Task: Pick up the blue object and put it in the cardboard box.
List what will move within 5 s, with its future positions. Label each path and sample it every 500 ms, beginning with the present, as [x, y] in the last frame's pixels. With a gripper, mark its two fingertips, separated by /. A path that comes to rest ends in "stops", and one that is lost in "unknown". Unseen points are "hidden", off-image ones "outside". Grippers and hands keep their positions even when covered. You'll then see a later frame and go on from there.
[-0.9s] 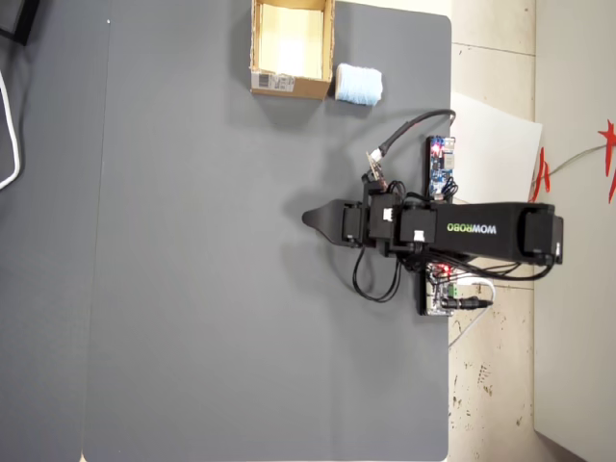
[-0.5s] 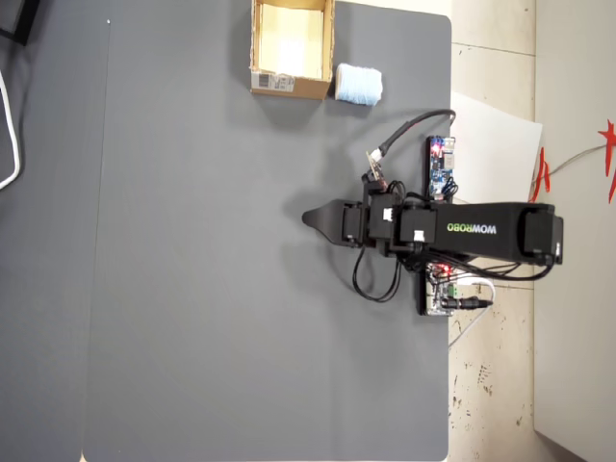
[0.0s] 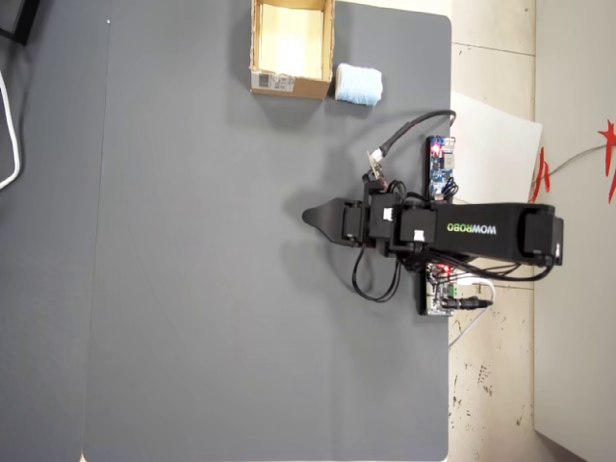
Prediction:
light blue yarn spool: [359, 85] [359, 85] [359, 85] [359, 85] [359, 85] [359, 85] [359, 85] [357, 81] [356, 72] [359, 52] [355, 33]
black robot gripper: [303, 217]/[314, 223] [303, 215]/[314, 222] [305, 190]/[315, 207] [311, 146]/[317, 178] [327, 102]/[329, 146] [346, 68]/[346, 118] [353, 65]/[352, 110] [352, 63]/[352, 100] [351, 53]/[351, 90] [355, 30]/[354, 69] [351, 7]/[349, 51]

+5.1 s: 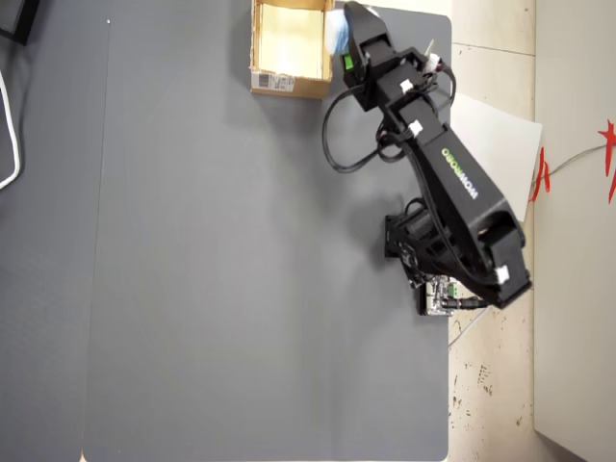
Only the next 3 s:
light blue yarn spool: [352, 31] [326, 45] [315, 52] [291, 64] stops
black robot gripper: [347, 4]/[346, 48] [319, 19]/[321, 64] [308, 28]/[312, 72] [301, 35]/[303, 74] [299, 125]/[307, 149] [300, 193]/[310, 204] [301, 212]/[312, 218]

